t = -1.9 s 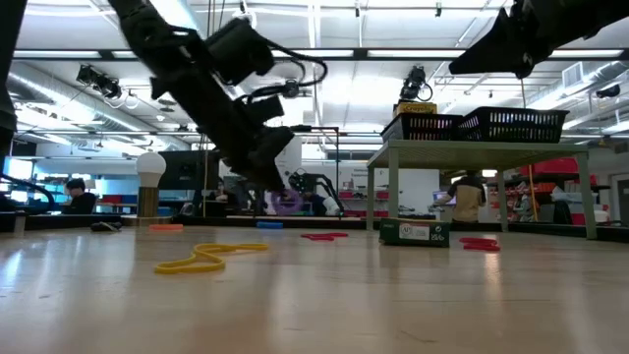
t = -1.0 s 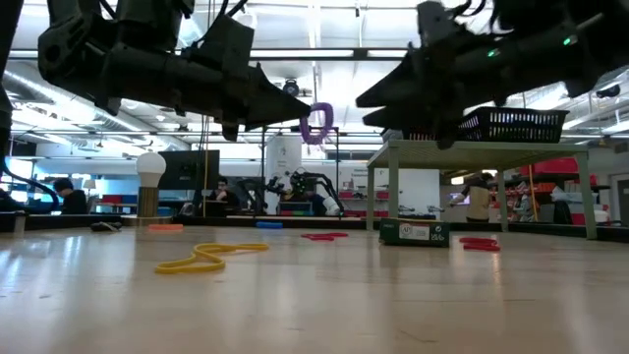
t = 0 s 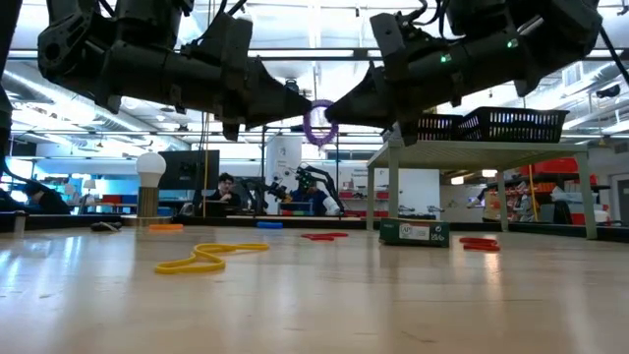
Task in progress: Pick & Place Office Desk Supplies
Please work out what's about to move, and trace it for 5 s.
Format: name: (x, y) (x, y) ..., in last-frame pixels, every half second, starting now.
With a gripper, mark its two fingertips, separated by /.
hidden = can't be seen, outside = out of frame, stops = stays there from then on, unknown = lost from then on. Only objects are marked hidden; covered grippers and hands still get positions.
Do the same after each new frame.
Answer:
purple hair tie: (320, 123) (409, 84) (481, 53) hidden hidden hidden hidden hidden hidden hidden hidden
red rubber band: (480, 244) (480, 244) (480, 244) (480, 244) (480, 244) (480, 244) (480, 244) (480, 244) (480, 244) (473, 180) (461, 74)
robot's left gripper: (307, 109)/(309, 104) (285, 89)/(286, 83) (269, 88)/(269, 87) (269, 89)/(269, 88) (269, 90)/(269, 88) (269, 89)/(269, 88) (269, 93)/(268, 92) (268, 97)/(268, 96) (268, 100)/(268, 100) stops
robot's right gripper: (327, 114)/(328, 115) (418, 68)/(419, 69) (490, 51)/(491, 51) (488, 87)/(490, 87) (482, 109)/(490, 109) (489, 84)/(494, 85) (487, 103)/(487, 104) (494, 204)/(506, 204) (470, 242)/(484, 241) (481, 215)/(482, 215) (457, 61)/(457, 61)

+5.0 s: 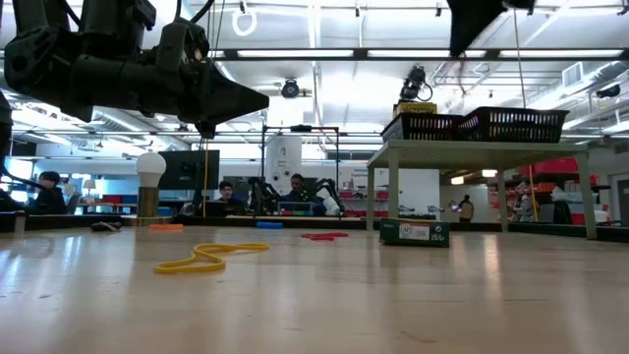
red rubber band: (461, 74) (467, 87) (474, 100) hidden hidden hidden hidden hidden hidden hidden hidden
robot's right gripper: (457, 61)/(457, 61) (470, 62)/(470, 62) (477, 78)/(477, 78) (475, 118)/(478, 117) (470, 107)/(487, 102) (462, 119)/(466, 118) (471, 144)/(471, 144) (464, 149)/(464, 149) (474, 96)/(474, 96) (441, 58)/(441, 58) (434, 190)/(434, 190)

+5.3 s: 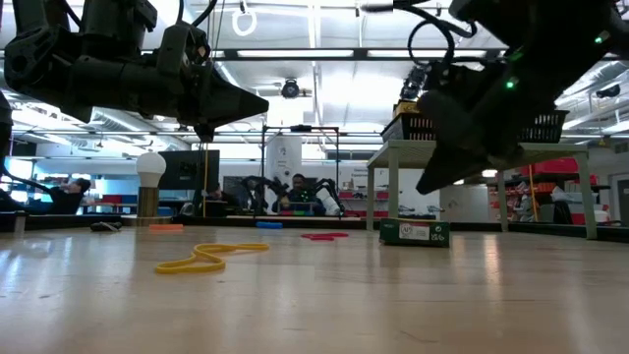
green and yellow crayon box: (415, 233) (405, 235) (389, 239) (390, 221) (396, 174) (411, 139) (428, 107) (440, 81) (431, 86) (425, 90) (420, 94)
robot's right gripper: (418, 191)/(418, 191) (411, 224)/(411, 224) (389, 204)/(403, 210) (404, 233)/(409, 236) (415, 173)/(415, 173) (392, 51)/(392, 51) (427, 37)/(427, 37) (441, 60)/(441, 60) (433, 64)/(433, 64) (406, 51)/(406, 51) (415, 66)/(415, 66)

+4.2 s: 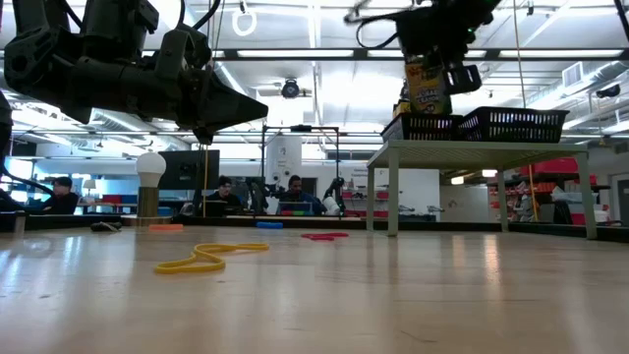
green and yellow crayon box: (428, 88) (423, 92) (418, 96) (416, 102) (418, 110) (419, 116) stops
robot's left gripper: (267, 111)/(267, 110) (266, 113)/(266, 112) (266, 114)/(266, 114) (266, 114)/(266, 114) (266, 114)/(266, 114) (266, 114)/(266, 114) (266, 114)/(266, 114) (267, 114)/(267, 113) (266, 129)/(266, 128) (282, 186)/(285, 186) (305, 230)/(320, 235)
robot's right gripper: (425, 66)/(425, 66) (411, 43)/(411, 43) (417, 74)/(417, 74) (416, 85)/(416, 85) (419, 94)/(419, 93) (420, 98)/(418, 89) (420, 82)/(421, 72) (404, 68)/(404, 68) (414, 83)/(414, 83) (433, 115)/(433, 115) (431, 112)/(431, 112)

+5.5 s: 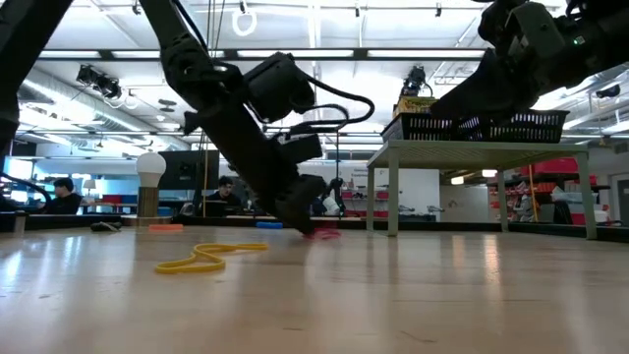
red rubber band: (320, 233) (316, 236) (316, 236) (316, 236) (316, 236) (316, 236) (316, 236) (316, 236) (316, 236) (312, 236) (300, 219)
robot's left gripper: (308, 234)/(309, 235) (278, 193)/(279, 193) (302, 195)/(310, 192) (295, 209)/(305, 207) (295, 216)/(301, 217) (296, 214)/(298, 214) (294, 204)/(299, 206) (288, 220)/(295, 221) (293, 220)/(301, 220) (299, 235)/(306, 237) (292, 208)/(292, 208)
robot's right gripper: (430, 111)/(430, 111) (429, 111)/(429, 111) (416, 123)/(416, 123) stops

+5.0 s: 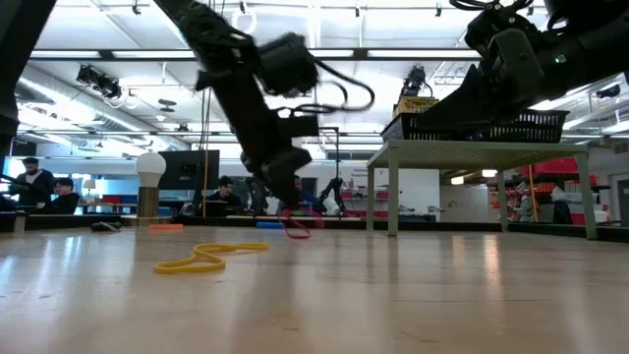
red rubber band: (300, 219) (308, 201) (318, 165) (321, 161) (322, 162) (323, 163) (345, 136) (421, 66) (484, 72) hidden hidden
robot's left gripper: (292, 208)/(292, 208) (306, 173)/(306, 173) (323, 142)/(323, 142) (324, 139)/(324, 139) (326, 127)/(326, 127) (327, 124)/(327, 124) (293, 122)/(294, 111) (277, 131)/(277, 128) stops
robot's right gripper: (416, 123)/(416, 123) (413, 120)/(413, 121) (397, 119)/(397, 119) (389, 136)/(390, 136) (313, 145)/(324, 157) (313, 143)/(315, 144) (329, 117)/(329, 117) (410, 33)/(410, 33) (476, 74)/(476, 74) (473, 123)/(473, 122) (475, 120)/(483, 111)

